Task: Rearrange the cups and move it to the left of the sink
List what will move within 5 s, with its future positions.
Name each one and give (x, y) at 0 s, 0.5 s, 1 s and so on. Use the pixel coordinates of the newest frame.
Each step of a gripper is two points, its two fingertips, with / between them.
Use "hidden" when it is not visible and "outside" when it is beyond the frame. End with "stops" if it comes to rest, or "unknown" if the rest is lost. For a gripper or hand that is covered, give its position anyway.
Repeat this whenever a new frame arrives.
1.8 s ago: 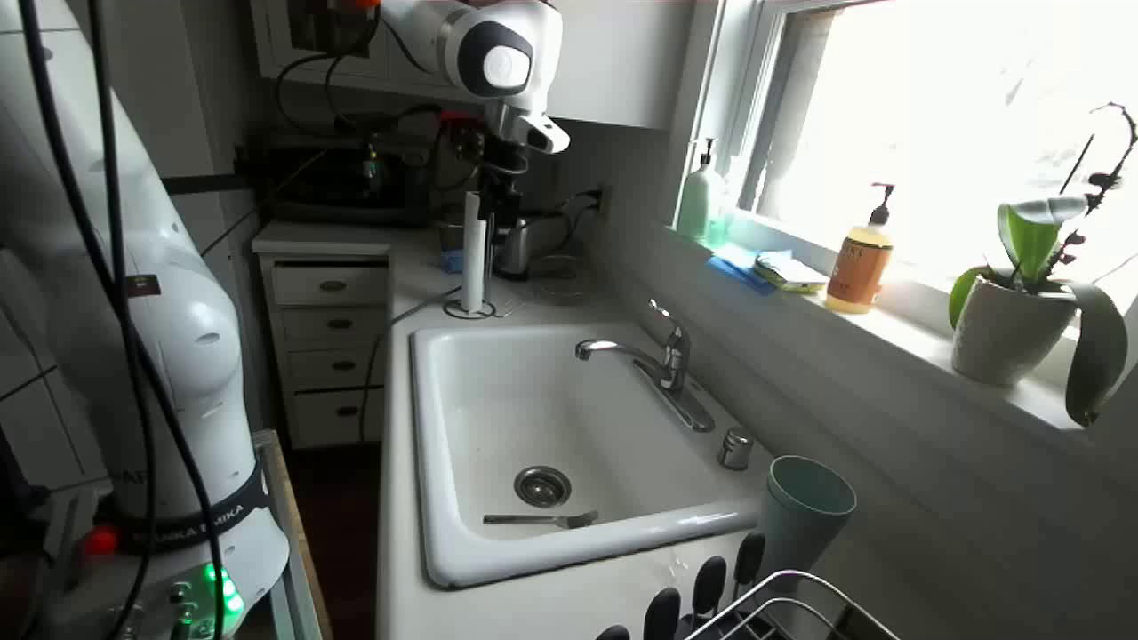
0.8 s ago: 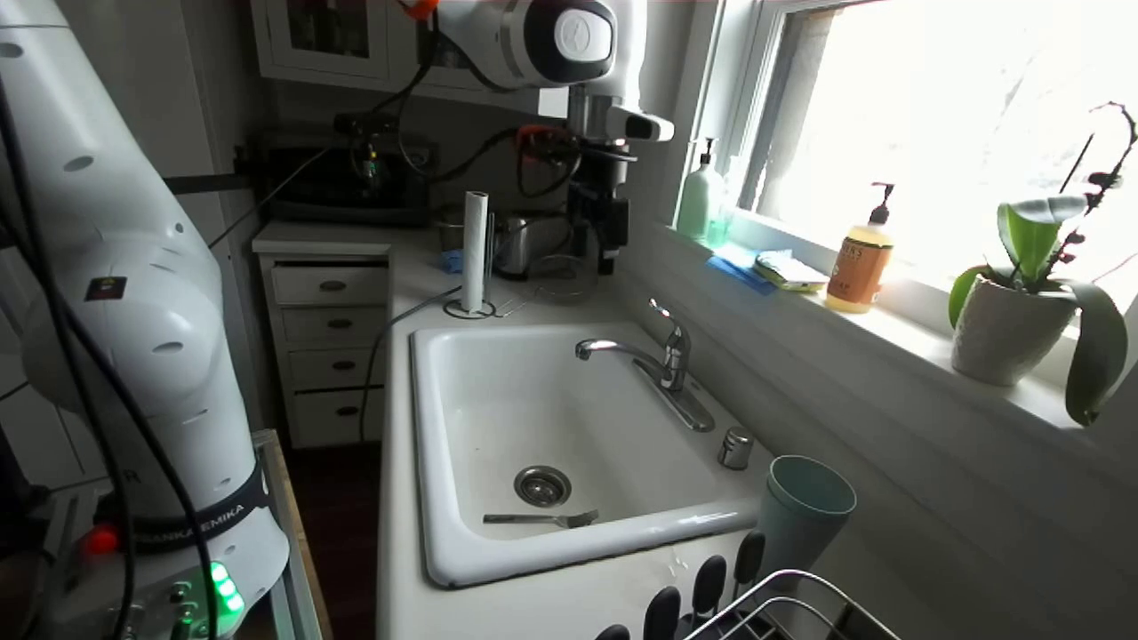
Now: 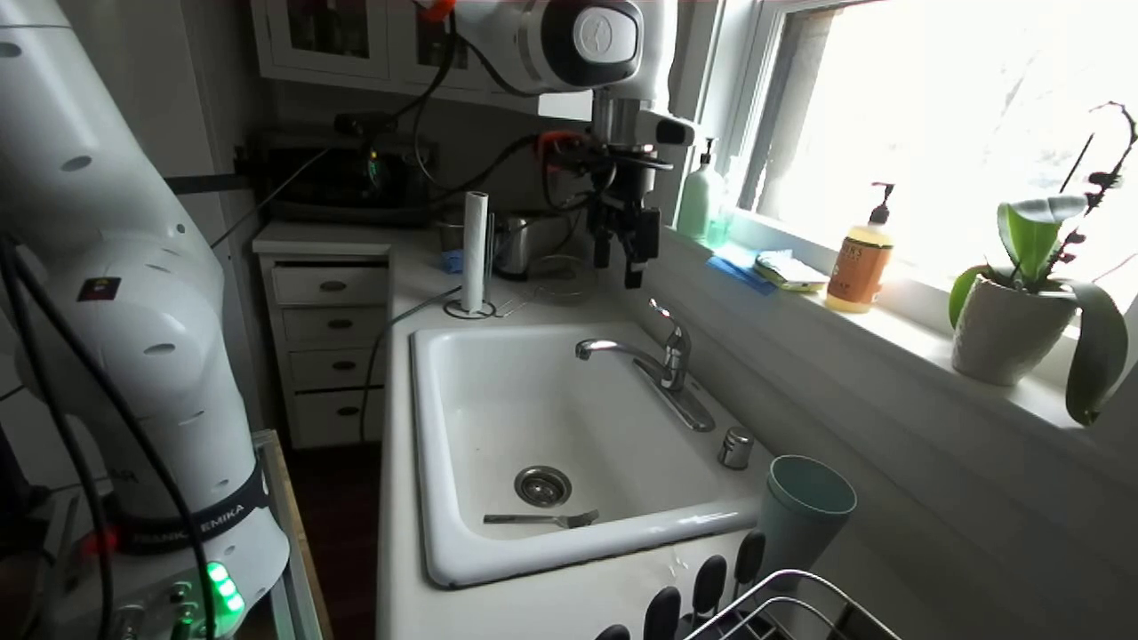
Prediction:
gripper: (632, 288)/(604, 270) (694, 329)/(647, 309) (742, 362)/(689, 335) (759, 382)/(707, 350) (794, 437)/(736, 397) (815, 473)/(754, 427) (816, 492)/(761, 452) (813, 488)/(765, 454) (792, 472)/(780, 464) (795, 466)/(792, 464) (800, 465)/(797, 463)

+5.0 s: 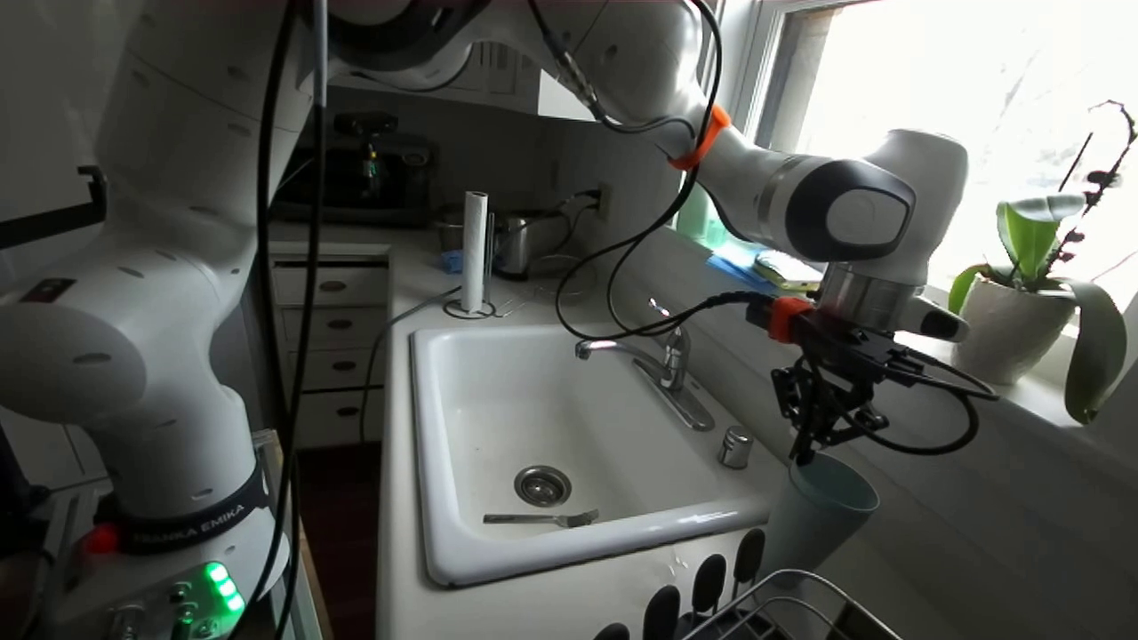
teal plastic cup: (816, 517) (812, 516) (820, 509) (823, 490) (834, 460) (806, 441) (763, 427) (715, 452) (693, 490) (712, 518) (717, 526)
gripper: (800, 465)/(797, 463) (802, 460)/(800, 458) (799, 459)/(797, 458) (808, 442)/(806, 440) (814, 407)/(811, 405) (808, 380)/(806, 379) (757, 363)/(755, 361) (691, 399)/(689, 397) (682, 439)/(681, 438) (707, 471)/(705, 469) (710, 475)/(709, 473)

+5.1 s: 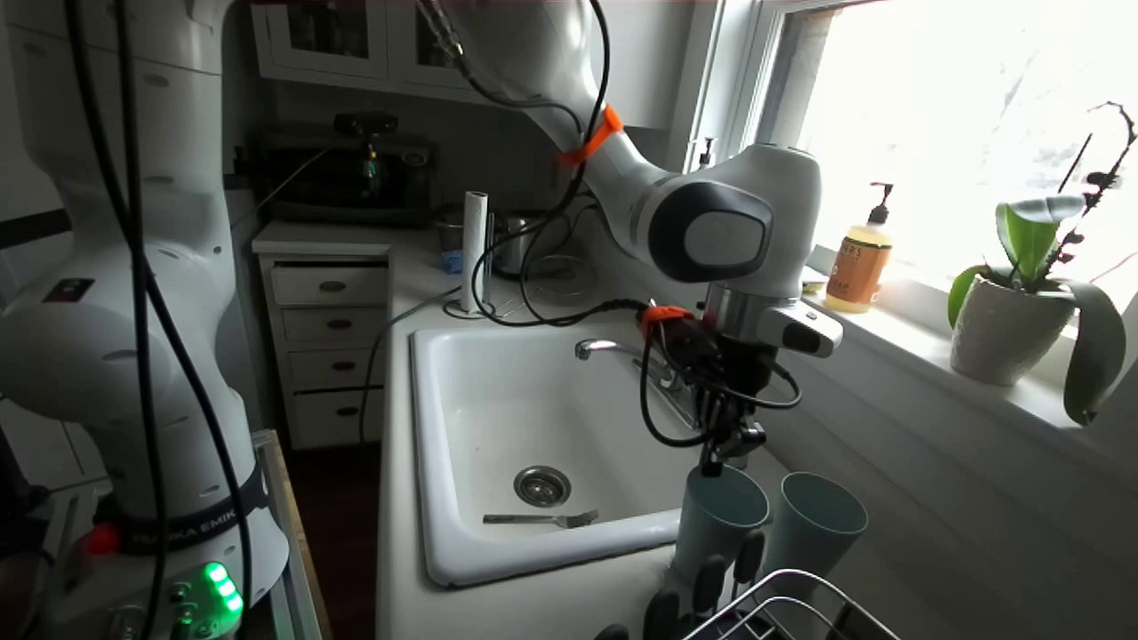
teal plastic cup: (809, 532) (809, 532) (809, 532) (809, 532) (809, 532) (814, 530) (830, 514) (836, 495) (801, 466) (767, 436) (739, 427)
gripper: (709, 475)/(708, 472) (738, 473)/(718, 448) (810, 450)/(766, 408) (815, 478)/(771, 432) (808, 502)/(772, 464) (801, 495)/(789, 484) (806, 486)/(804, 485) (821, 437)/(818, 436) (785, 365)/(782, 364) (738, 356)/(736, 355) (727, 371)/(725, 370)

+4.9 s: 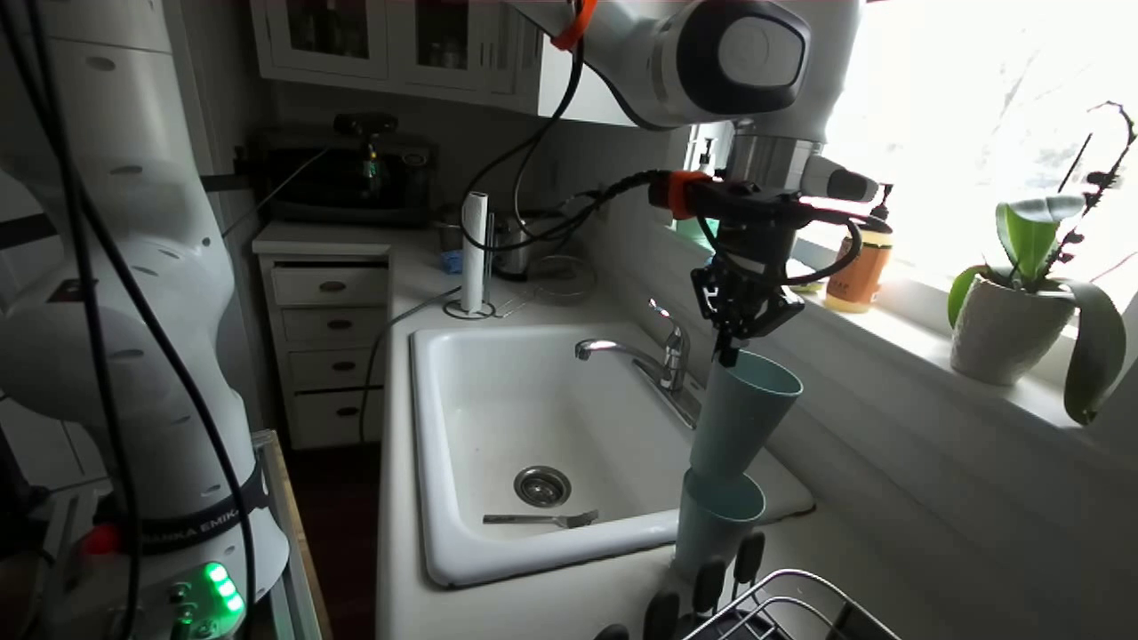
teal plastic cup: (717, 524) (717, 524) (717, 524) (717, 524) (717, 524) (717, 525) (720, 532) (723, 515) (718, 412) (706, 300) (702, 290)
teal plastic cup: (742, 414) (732, 462) (722, 510) (722, 510) (722, 510) (722, 511) (725, 519) (728, 503) (722, 401) (708, 289) (704, 279)
gripper: (725, 367)/(723, 366) (727, 385)/(725, 384) (725, 413)/(713, 406) (738, 435)/(696, 409) (739, 474)/(683, 434) (726, 498)/(687, 466) (707, 492)/(697, 483) (702, 481)/(698, 478) (708, 371)/(703, 369) (683, 265)/(678, 265) (680, 258)/(675, 258)

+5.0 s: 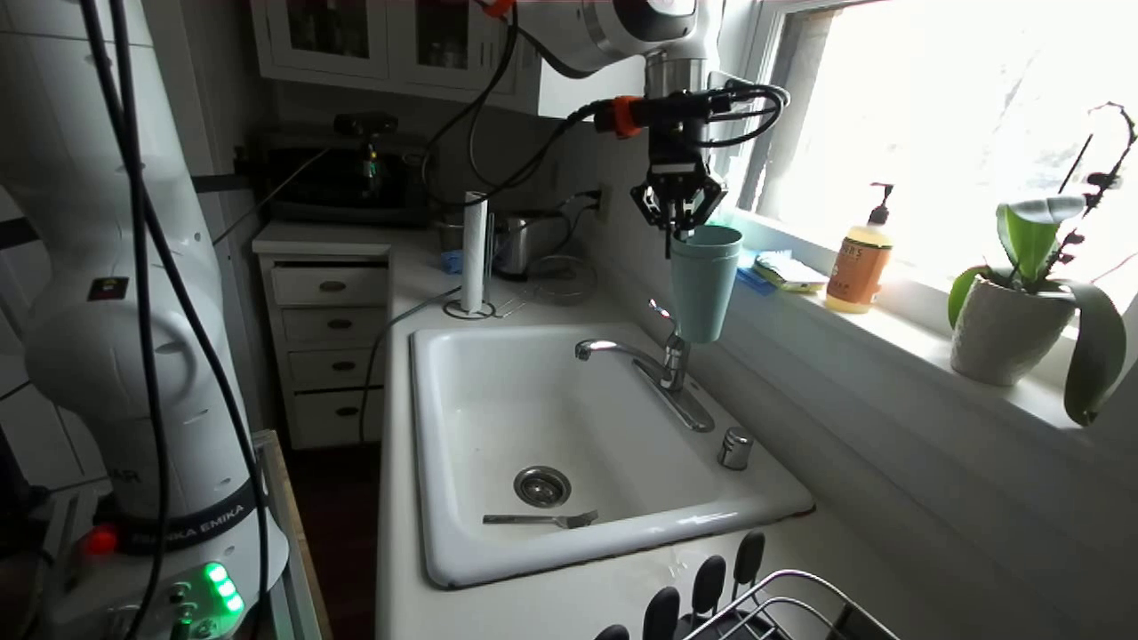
teal plastic cup: (702, 290) (672, 241) (652, 235) (628, 254) (620, 276) (619, 290) (620, 303) (622, 312) stops
teal plastic cup: (704, 279) (674, 232) (653, 228) (631, 247) (623, 269) (622, 283) (622, 295) (624, 305) (626, 310) stops
gripper: (680, 258)/(675, 258) (651, 217)/(647, 217) (635, 213)/(631, 214) (616, 237)/(613, 238) (611, 260)/(608, 261) (613, 263)/(610, 264) (611, 286)/(608, 287) (616, 298)/(614, 299) (619, 301)/(617, 302) stops

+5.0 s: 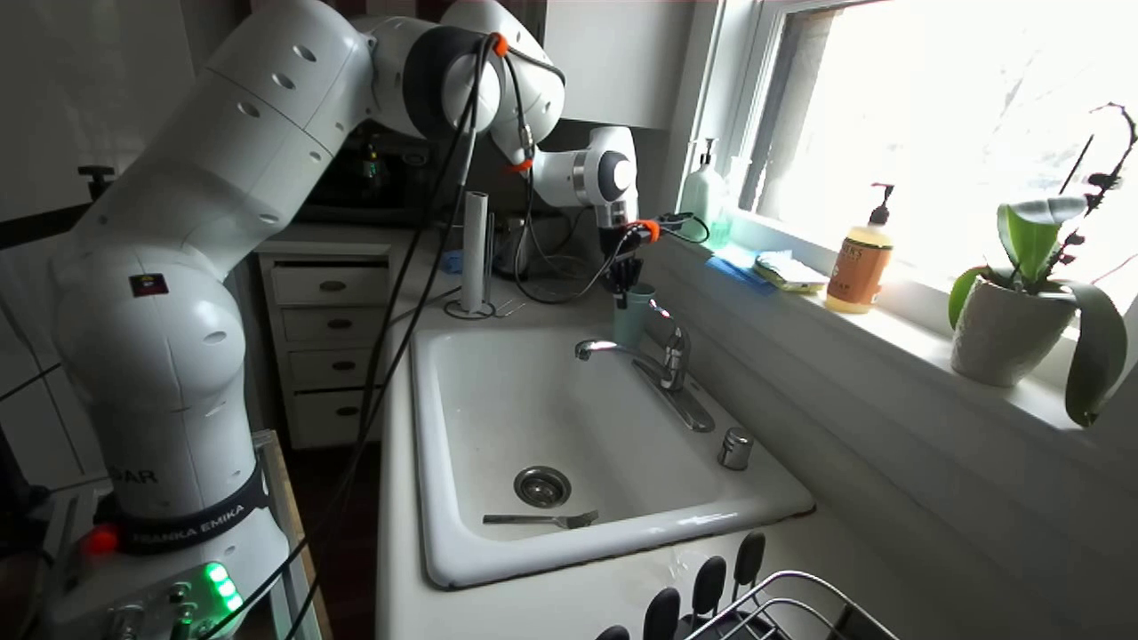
gripper: (625, 305)/(623, 306) (624, 303)/(622, 304) (628, 299)/(616, 307) (633, 289)/(610, 303) (635, 280)/(609, 294) (634, 269)/(606, 283) (636, 252)/(605, 267) (629, 244)/(593, 255) (626, 227)/(586, 235) (632, 221)/(589, 224) (636, 212)/(593, 212)

